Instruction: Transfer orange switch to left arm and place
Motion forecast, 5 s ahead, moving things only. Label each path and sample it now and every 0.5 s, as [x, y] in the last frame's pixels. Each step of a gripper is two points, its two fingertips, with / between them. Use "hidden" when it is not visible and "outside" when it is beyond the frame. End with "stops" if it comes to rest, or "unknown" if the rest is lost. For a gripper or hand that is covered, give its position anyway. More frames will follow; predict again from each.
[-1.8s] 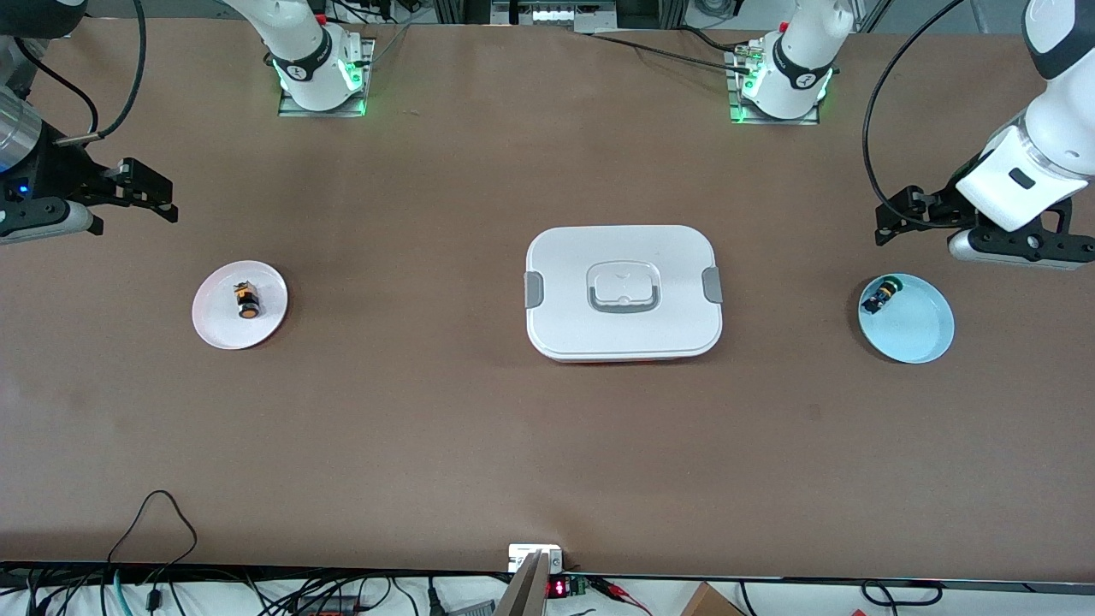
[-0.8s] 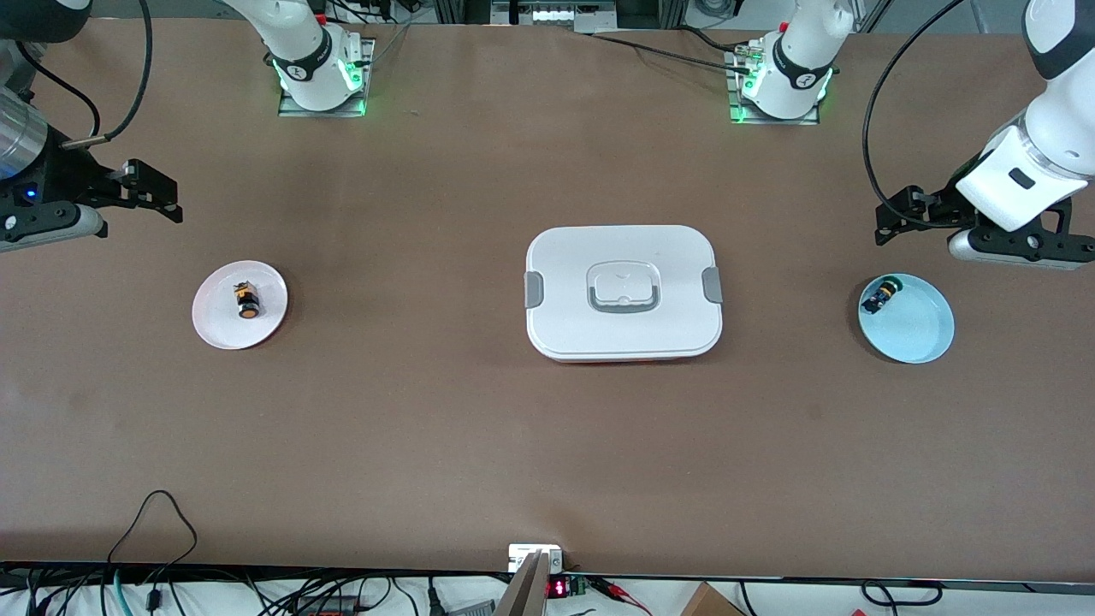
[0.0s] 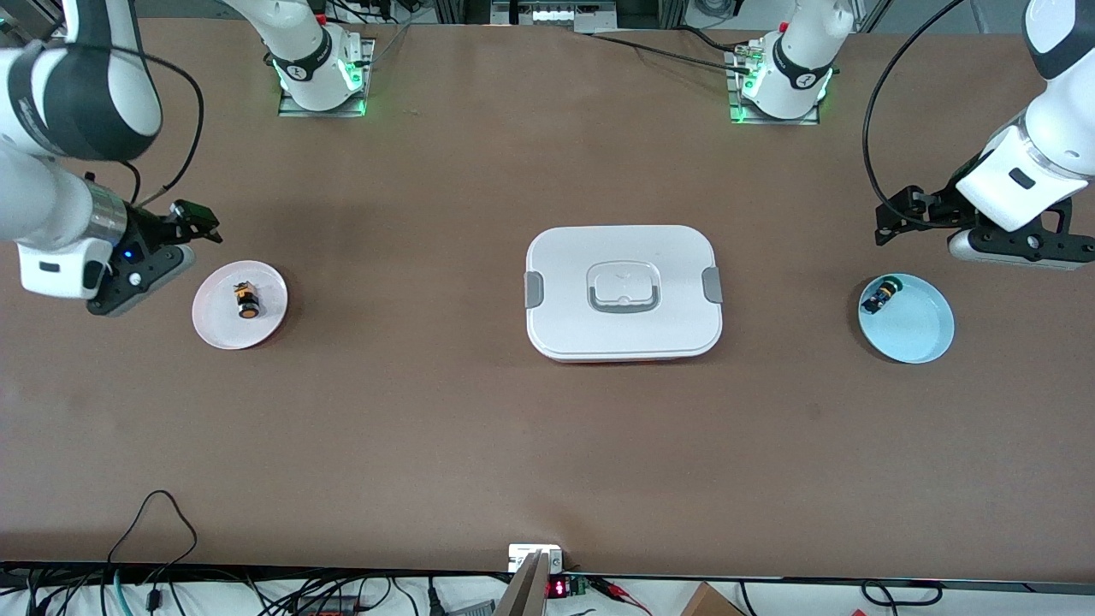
robot's right gripper: [163, 270]/[214, 237] [183, 304]/[210, 256] [208, 325]/[216, 277] [236, 329]/[231, 287] [251, 322]/[240, 282] [242, 316]/[233, 277] [244, 316]/[234, 277] [250, 317]/[240, 279] [252, 317]/[242, 282] stops

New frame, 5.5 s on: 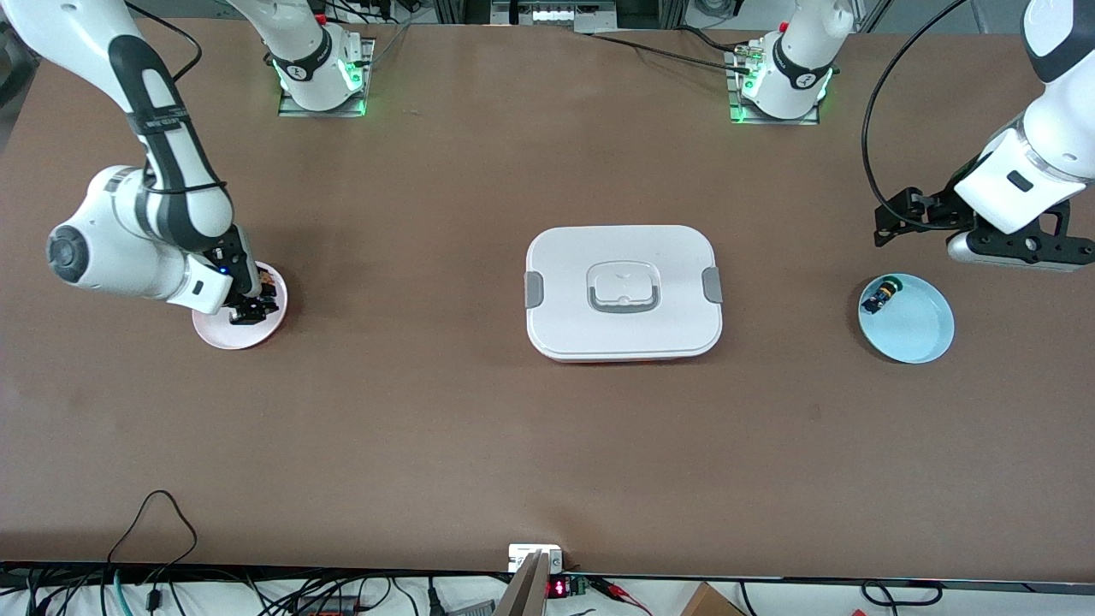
orange and black switch: [265, 289] [359, 270] [454, 246] [569, 216] [624, 213] [670, 212] [669, 218] [667, 223] [667, 224] [664, 222] [658, 218]
robot's left gripper: [878, 241]/[944, 248] [878, 241]/[944, 248] [875, 234]/[940, 240] [821, 181]/[874, 193] [779, 143]/[798, 164] [757, 178]/[748, 200] [693, 212]/[682, 234] [674, 223]/[665, 239] [672, 224]/[666, 234] [672, 224]/[666, 234] [662, 217]/[657, 228]
robot's right gripper: [275, 306]/[267, 273] [361, 288]/[354, 249] [468, 265]/[462, 220] [581, 242]/[580, 189] [652, 236]/[658, 181] [675, 243]/[683, 188] [675, 249]/[683, 194] [674, 254]/[682, 199] [674, 254]/[681, 200] [674, 254]/[681, 200] [668, 260]/[680, 188]

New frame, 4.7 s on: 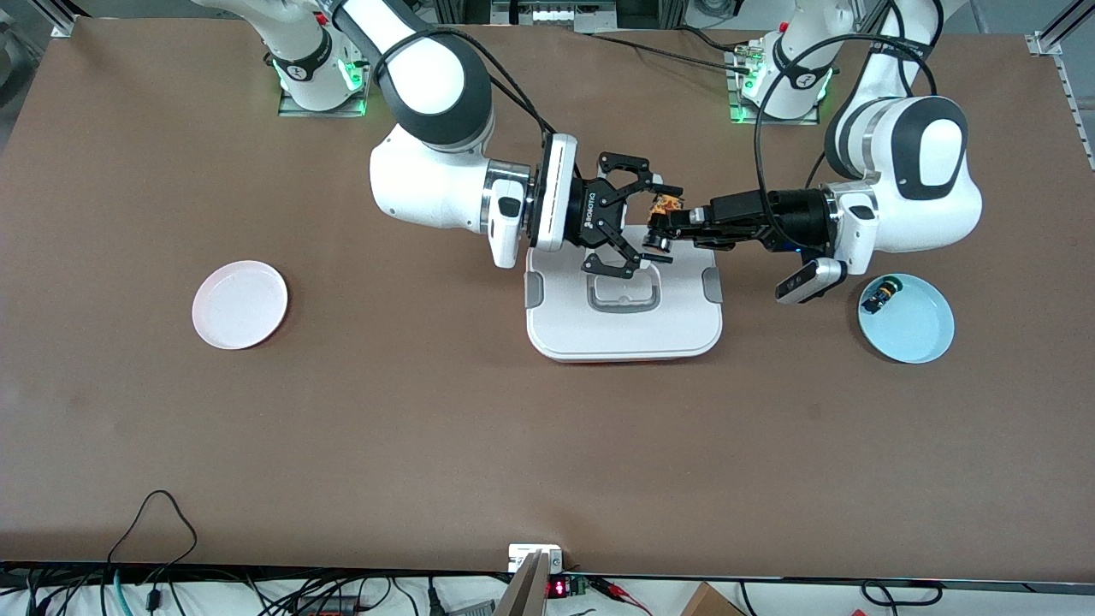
orange and black switch: [662, 221] [655, 216] [690, 225] [728, 237] [789, 265] [849, 294] [895, 315] [902, 319] stops
robot's left gripper: [669, 222]/[663, 232] [663, 218]/[658, 228] [686, 225]/[686, 238] [725, 234]/[732, 246] [805, 259]/[816, 274] [862, 283]/[866, 301] [905, 306]/[905, 324] [909, 313]/[908, 330] [921, 313]/[921, 346] [924, 296]/[929, 345] [881, 270]/[908, 313]
robot's right gripper: [671, 257]/[681, 195] [666, 263]/[678, 190] [652, 263]/[663, 185] [537, 267]/[531, 182] [304, 232]/[277, 154] [225, 205]/[204, 123] [162, 237]/[181, 157] [117, 239]/[150, 170] [89, 231]/[149, 190] [88, 227]/[157, 216] [107, 227]/[175, 219]

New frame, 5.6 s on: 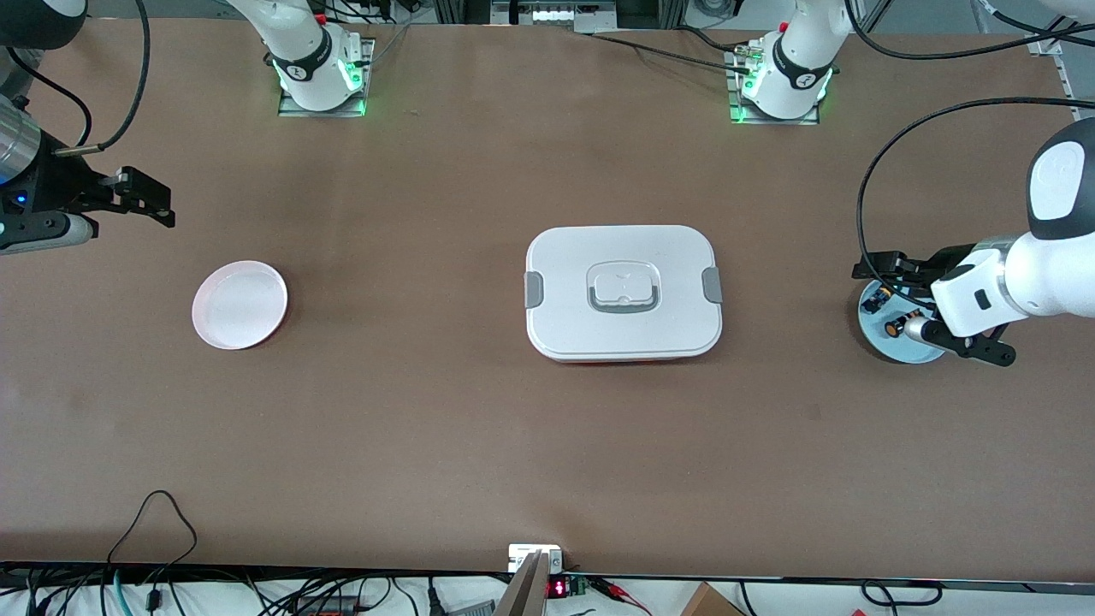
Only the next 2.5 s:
robot's left gripper: [858, 268]/[906, 292] [858, 268]/[906, 292] [855, 272]/[906, 290] [867, 268]/[929, 269] [874, 243]/[936, 242] [889, 227]/[955, 226]

